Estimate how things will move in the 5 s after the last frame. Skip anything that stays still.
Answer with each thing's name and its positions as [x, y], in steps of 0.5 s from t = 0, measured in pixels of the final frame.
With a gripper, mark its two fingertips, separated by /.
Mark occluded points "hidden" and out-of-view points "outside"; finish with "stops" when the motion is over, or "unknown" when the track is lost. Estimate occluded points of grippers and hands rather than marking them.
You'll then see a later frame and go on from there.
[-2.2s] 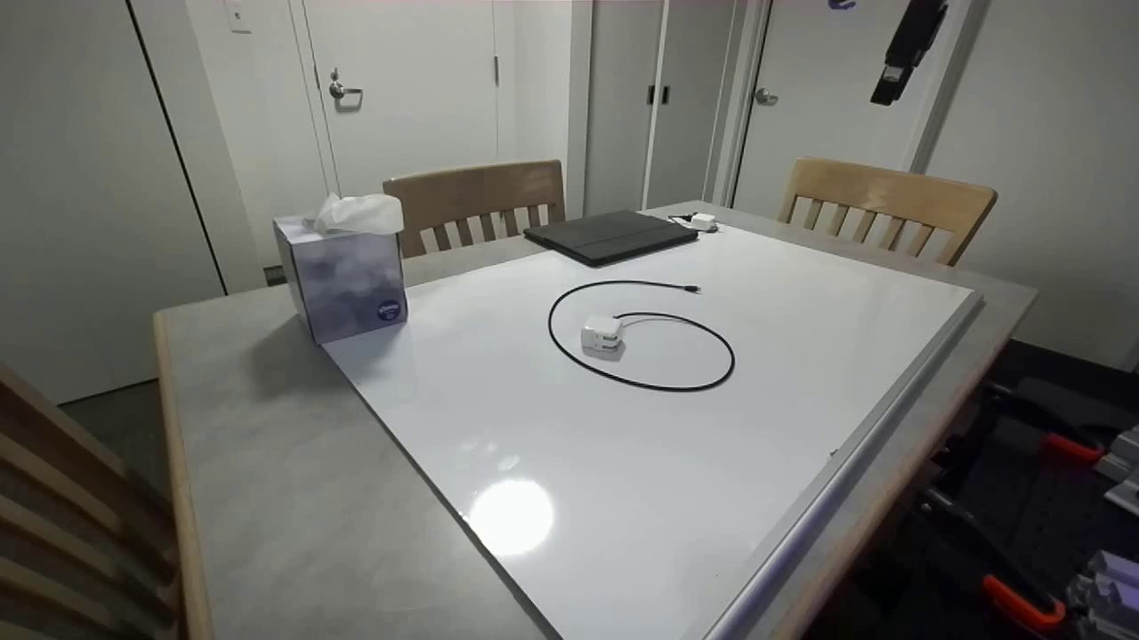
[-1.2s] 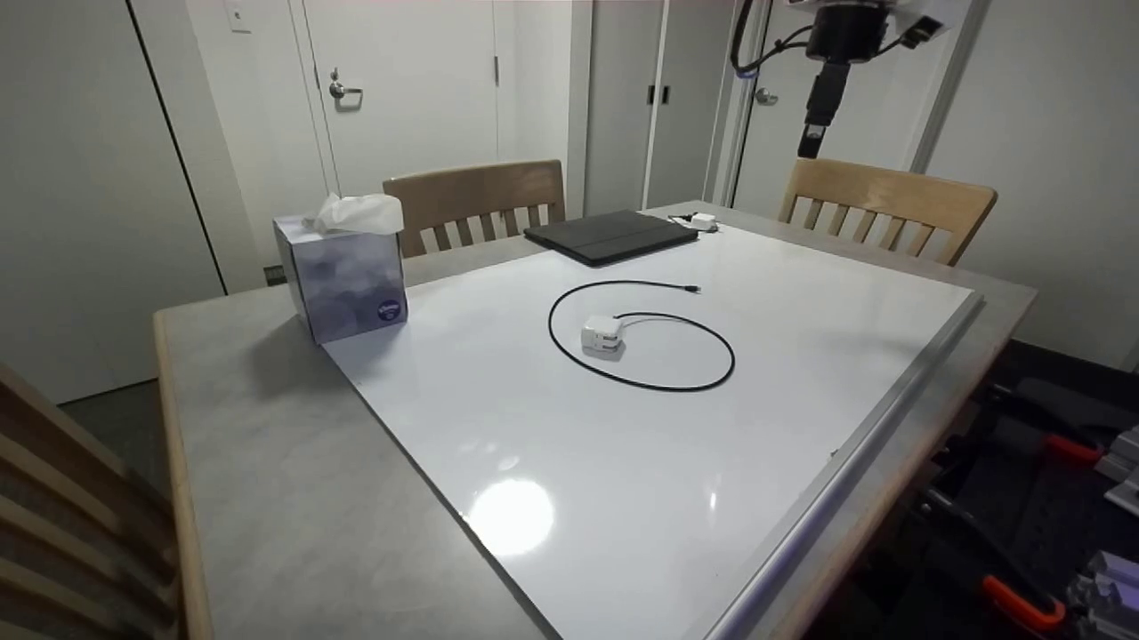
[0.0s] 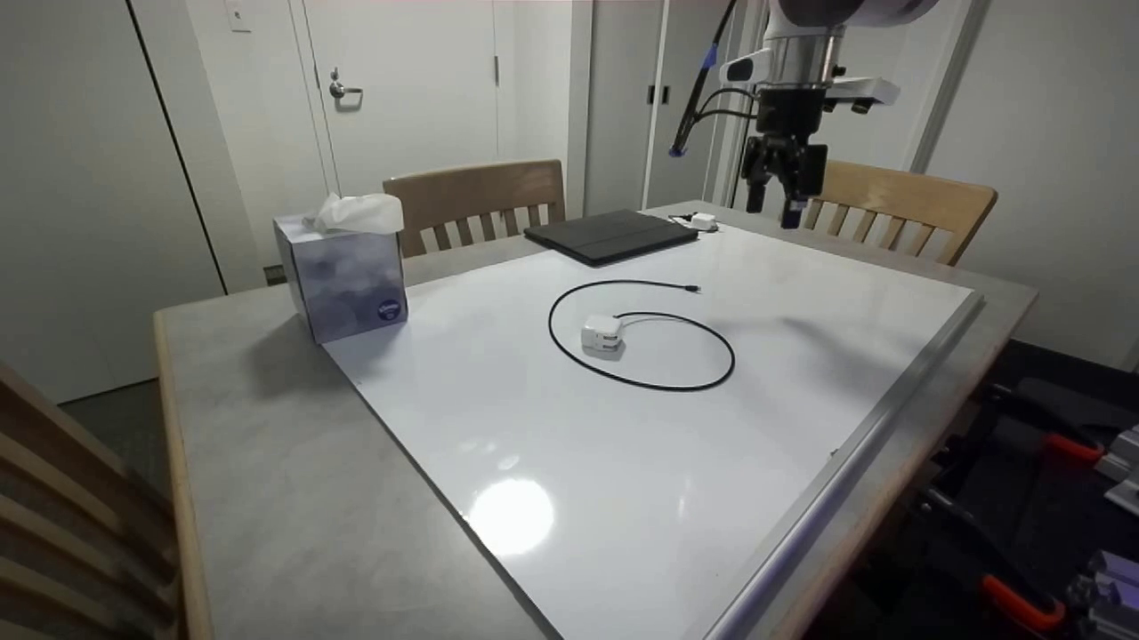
gripper: [754, 212]/[788, 227] [753, 227]/[791, 243] [746, 250]/[795, 264] [728, 274]/[780, 292] [702, 256]/[745, 276] [673, 260]/[701, 281] [678, 263]/[698, 286] [683, 276]/[700, 299] [683, 281]/[701, 304] [684, 284]/[698, 303] [688, 292]/[693, 299]

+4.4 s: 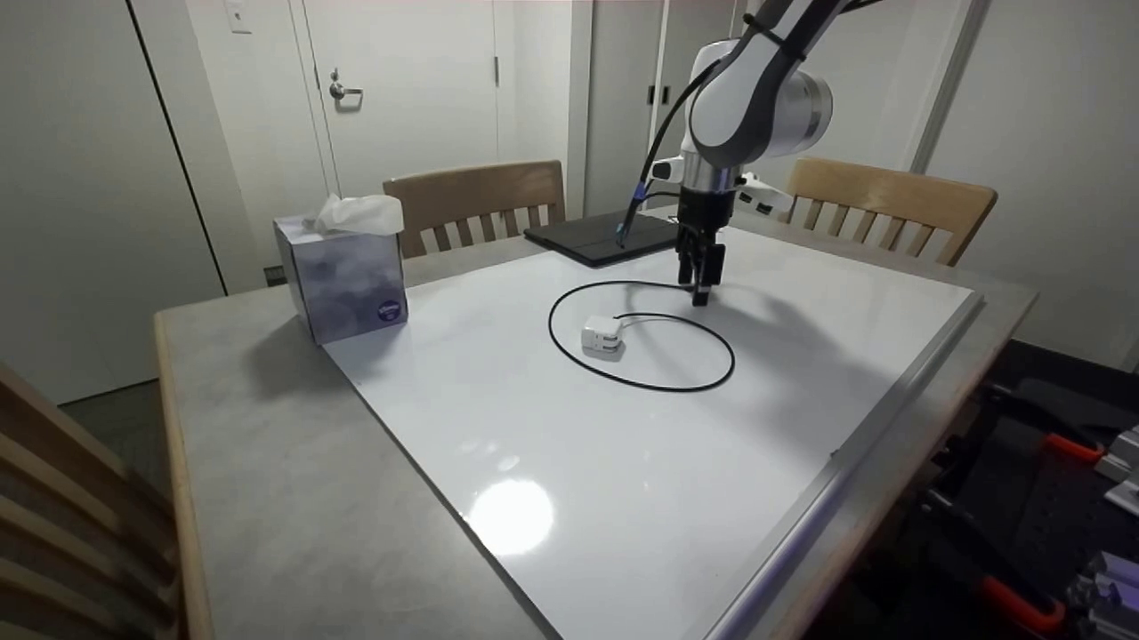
black charging cable: [641, 334] [641, 335] [639, 340] [633, 347] [630, 359] [627, 361] [625, 372] [623, 372] [629, 384] [642, 397] [649, 405]
gripper: [684, 283]/[700, 304] [687, 290]/[694, 299] [689, 295]/[691, 297] [675, 302]/[678, 304] [660, 309]/[664, 311] [646, 303]/[649, 305] [621, 306]/[625, 308] [613, 302]/[617, 304] [583, 304]/[588, 306] [567, 312]/[572, 313] [561, 318]/[566, 318]

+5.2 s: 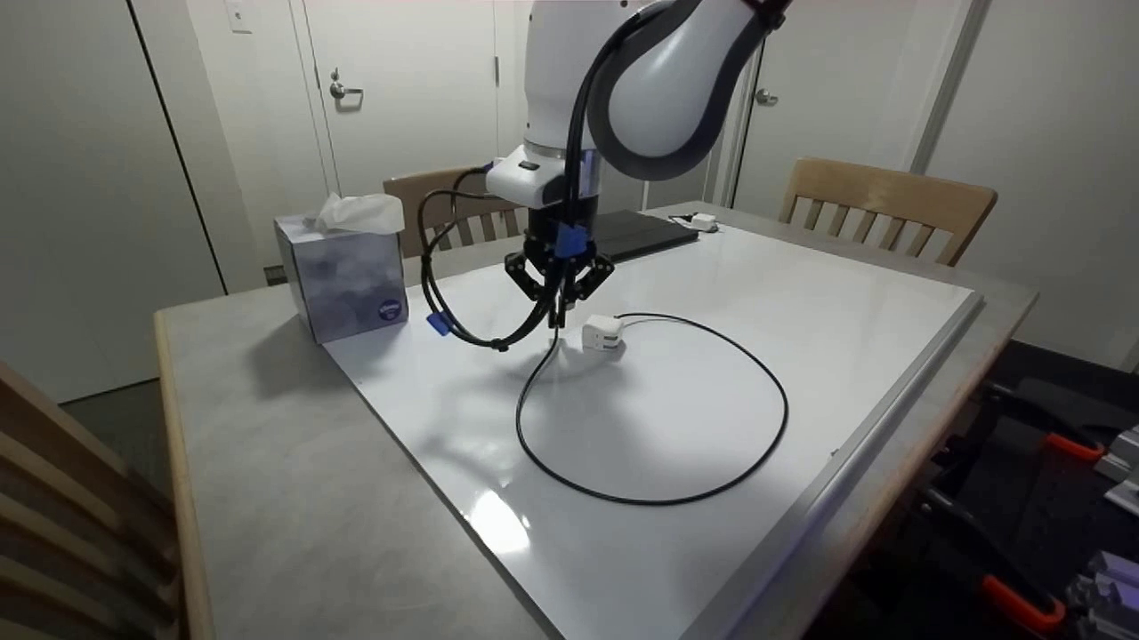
black charging cable: [651, 407] [659, 414] [658, 417] [644, 427] [635, 429] [627, 429] stops
gripper: [551, 323]/[557, 323] [526, 332]/[531, 331] [517, 337]/[523, 336] [463, 377]/[468, 374] [442, 385]/[448, 382] [424, 394]/[429, 391] [410, 393]/[436, 376] [406, 381]/[464, 355] [428, 368]/[493, 346] stops

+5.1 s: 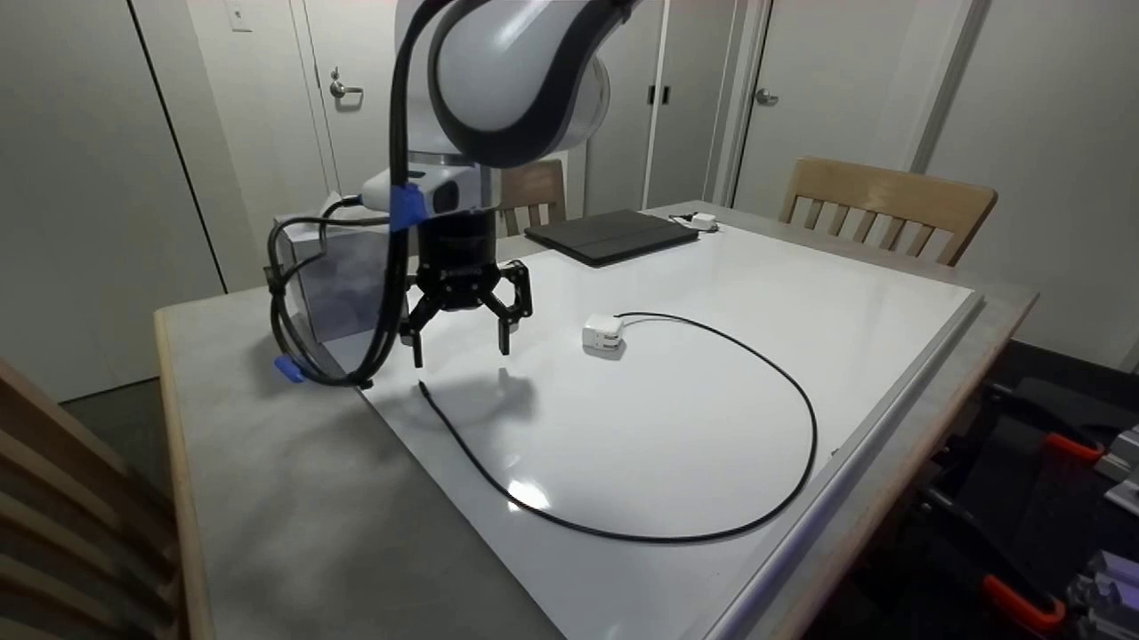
gripper: [420, 364]/[498, 353] [423, 365]/[502, 365] [431, 351]/[503, 362] [452, 335]/[511, 355] [476, 334]/[539, 351] [521, 332]/[588, 344] [567, 341]/[638, 352] [575, 348]/[649, 359] [547, 322]/[617, 334] [540, 303]/[604, 319] [556, 303]/[619, 312]

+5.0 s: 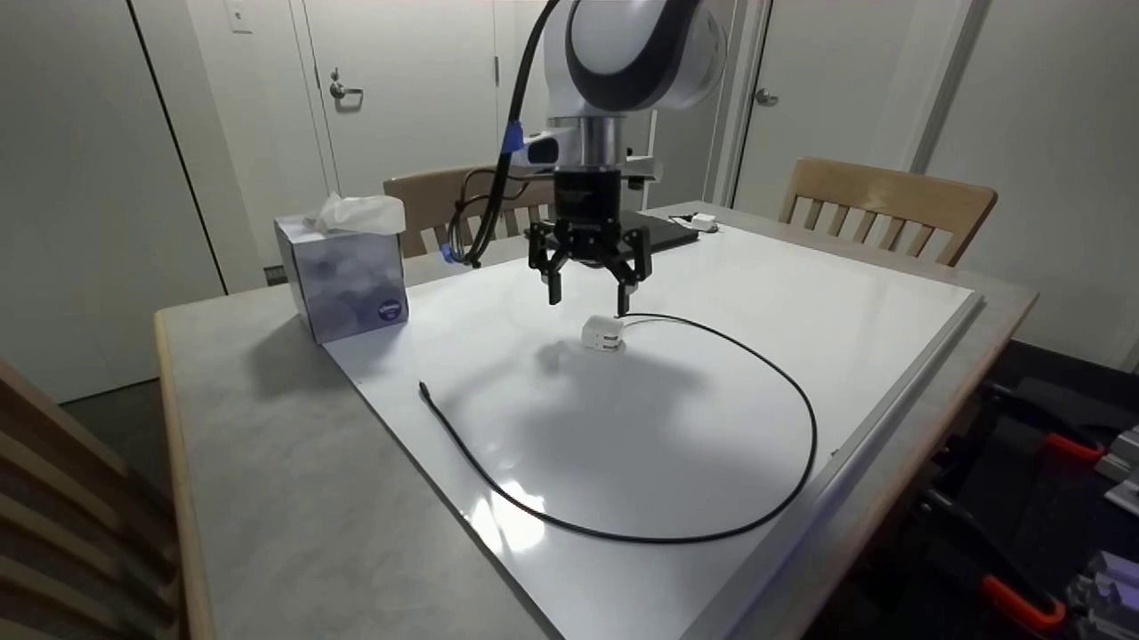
white power adapter: [603, 332] [603, 332] [603, 332] [603, 332] [603, 332] [597, 332] [591, 331] [582, 328] [578, 325] [578, 316] [582, 288]
gripper: [556, 303]/[619, 312] [572, 294]/[633, 298] [575, 300]/[636, 303] [574, 314]/[634, 317] [575, 321]/[635, 323] [572, 328]/[633, 330] [571, 328]/[615, 333] [570, 328]/[603, 335] [569, 320]/[599, 335] [568, 320]/[598, 335] [576, 275]/[597, 292]

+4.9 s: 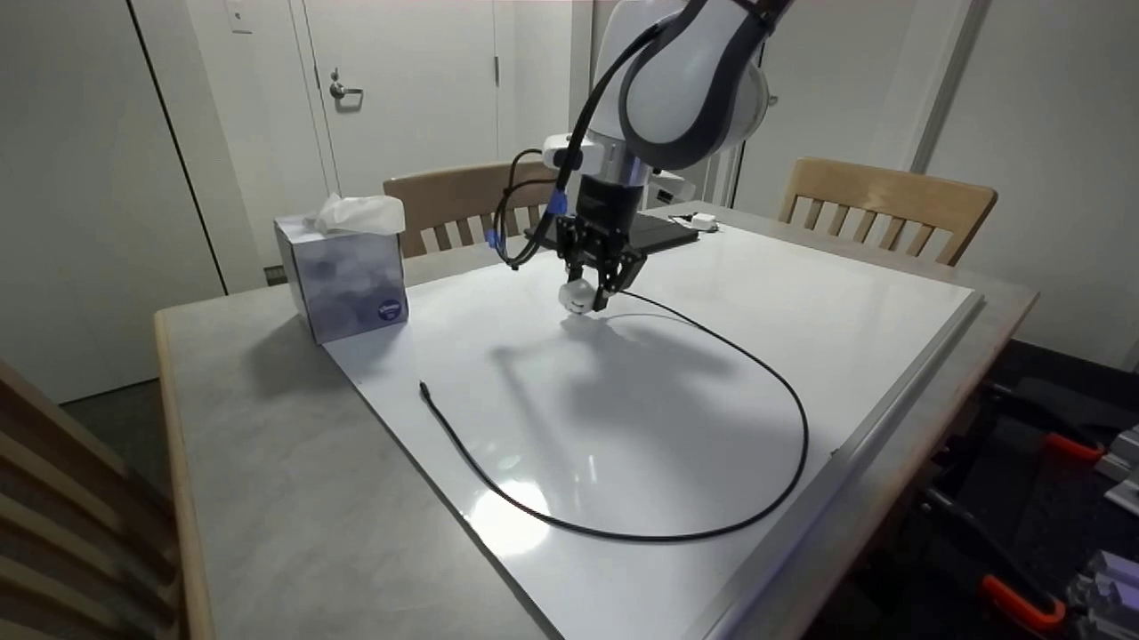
white power adapter: [578, 297] [593, 265] [599, 261] [610, 261] [635, 252] [669, 246] [681, 245] [707, 236] [750, 229] [788, 229] [808, 235]
black charging cable: [619, 420] [612, 405] [614, 405] [616, 405] [617, 404] [616, 400] [615, 399] [609, 394] [606, 383] [610, 373] [618, 370]
gripper: [572, 292]/[597, 307] [590, 262]/[608, 278] [606, 259]/[616, 275] [612, 259]/[620, 275] [641, 252]/[637, 266] [698, 249]/[686, 260] [691, 249]/[679, 261] [713, 242]/[694, 249] [761, 233]/[737, 238] [798, 238]/[773, 241] [823, 242]/[797, 243]

